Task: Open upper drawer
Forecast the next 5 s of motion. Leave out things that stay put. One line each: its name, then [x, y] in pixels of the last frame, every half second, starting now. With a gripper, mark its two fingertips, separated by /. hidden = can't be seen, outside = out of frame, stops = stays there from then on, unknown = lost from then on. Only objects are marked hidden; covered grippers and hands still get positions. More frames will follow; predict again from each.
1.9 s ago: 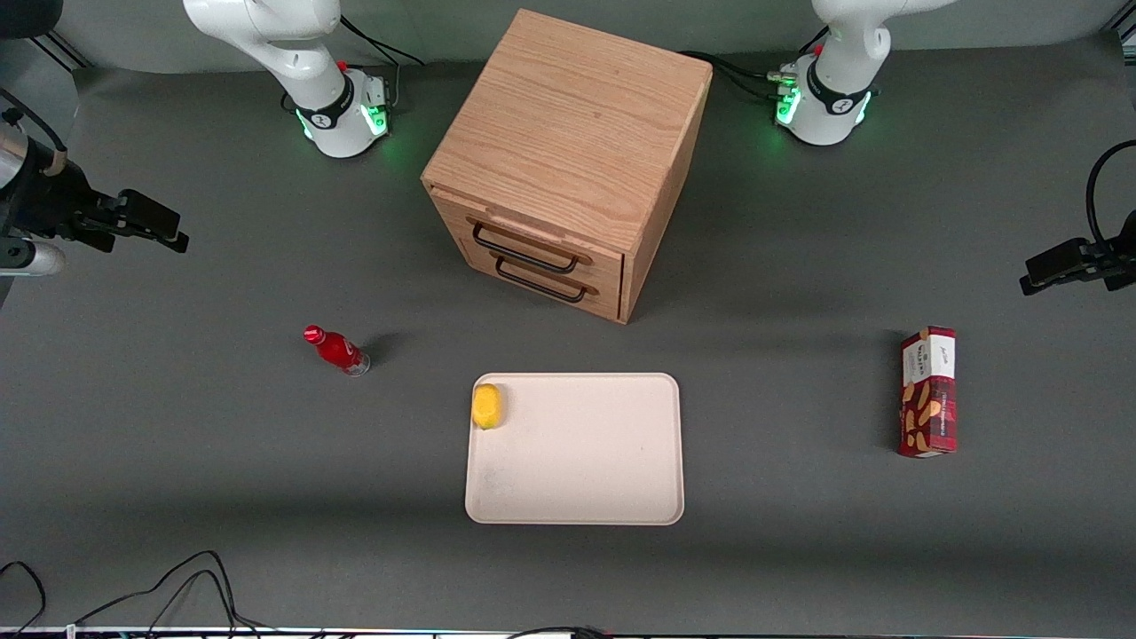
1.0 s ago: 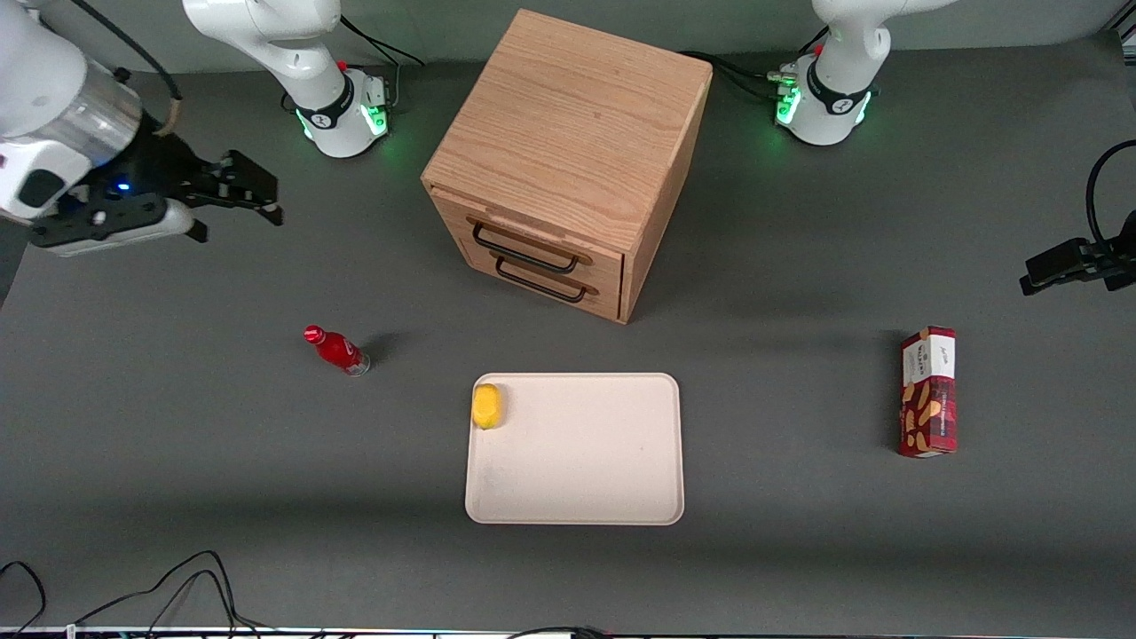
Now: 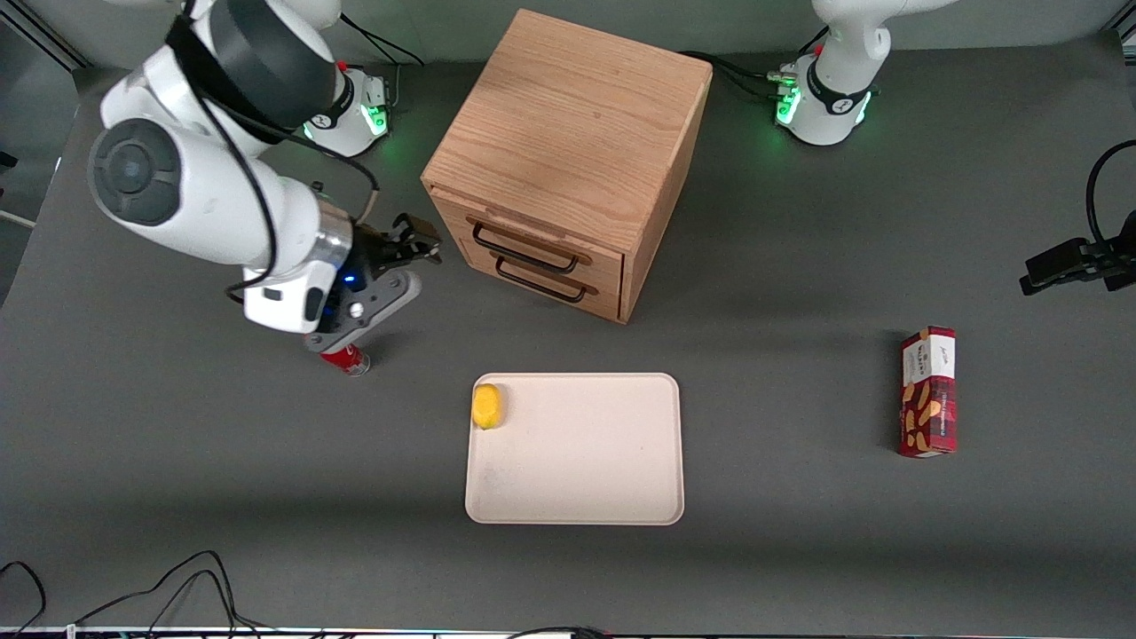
gripper: [382, 297]/[435, 259] [445, 289]/[490, 241] [466, 288]/[505, 238] [480, 288]/[513, 237] [489, 288]/[520, 238] [492, 285]/[522, 236] [491, 287]/[521, 238] [495, 288]/[524, 239] [496, 292]/[525, 244] stops

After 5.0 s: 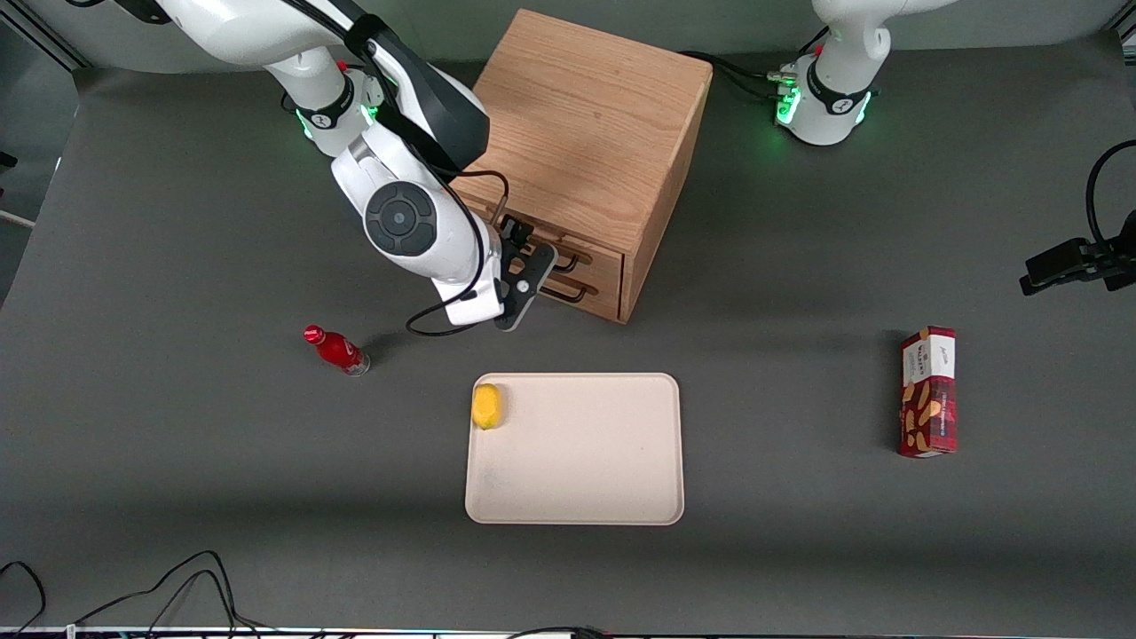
upper wooden drawer: [556, 181] [553, 189] [549, 197] [545, 206] [538, 222] [533, 235] [528, 248] [520, 262] [517, 270] [514, 275] [511, 281]
gripper: [496, 297]/[525, 249] [495, 307]/[524, 260] [490, 319]/[519, 272] [487, 330]/[516, 283] [479, 349]/[507, 300] [472, 366]/[499, 317] [468, 377]/[495, 328] [460, 393]/[488, 343] [455, 400]/[483, 351] [454, 401]/[482, 352] [449, 408]/[477, 359]

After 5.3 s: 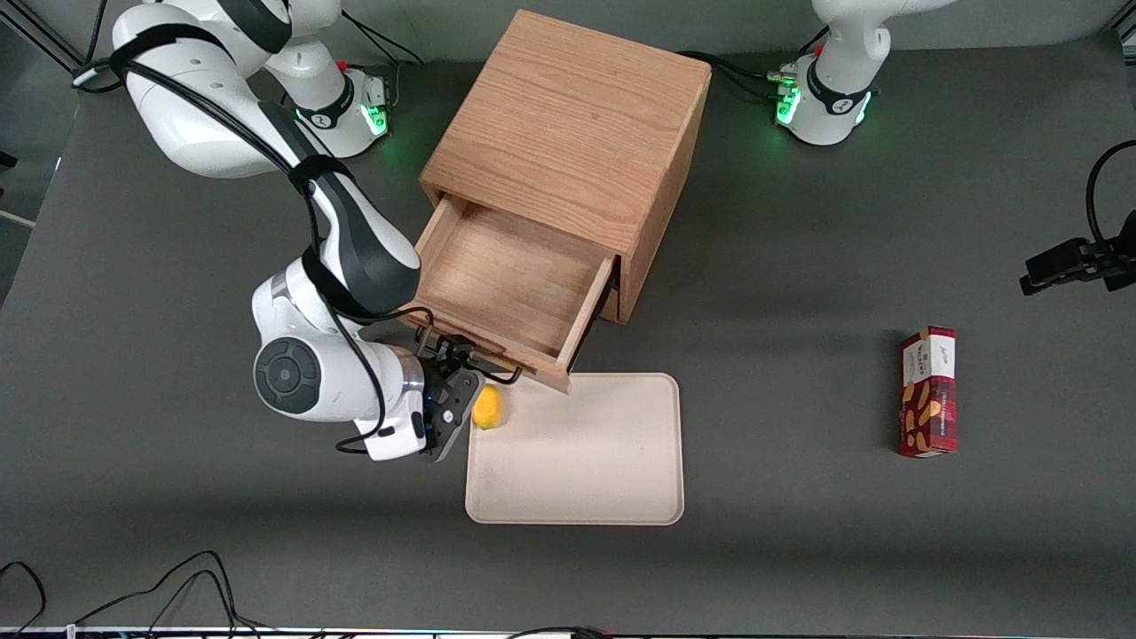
upper wooden drawer: [509, 284] [497, 293] [489, 298] [490, 298] [497, 289] stops
gripper: [444, 414]/[472, 365] [414, 426]/[443, 377] [413, 427]/[441, 377] [413, 424]/[441, 374] [422, 410]/[448, 359] [405, 408]/[433, 355] [360, 388]/[395, 330] [258, 338]/[314, 287] [128, 290]/[199, 257] [71, 262]/[141, 253] [72, 244]/[140, 249]

